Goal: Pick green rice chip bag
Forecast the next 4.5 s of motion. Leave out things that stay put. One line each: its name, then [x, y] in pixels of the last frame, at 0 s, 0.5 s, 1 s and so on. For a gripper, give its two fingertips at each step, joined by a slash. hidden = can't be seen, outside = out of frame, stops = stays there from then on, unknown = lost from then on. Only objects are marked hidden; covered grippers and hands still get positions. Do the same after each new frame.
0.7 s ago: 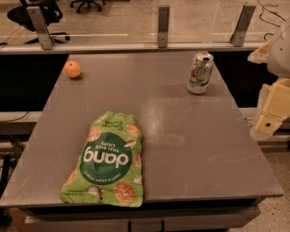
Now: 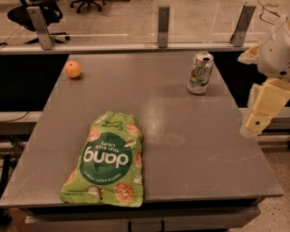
green rice chip bag: [107, 162] [107, 162] [107, 162] [107, 162] [106, 163] [105, 164] [104, 164] [105, 162] [107, 157] [106, 137]
robot gripper: [245, 133]/[239, 59] [207, 136]/[200, 68] [169, 138]/[161, 77] [139, 141]/[131, 88] [123, 146]/[118, 103] [108, 150]/[105, 118] [102, 151]/[100, 128] [102, 147]/[100, 131] [106, 136]/[104, 123] [110, 111]/[107, 100]

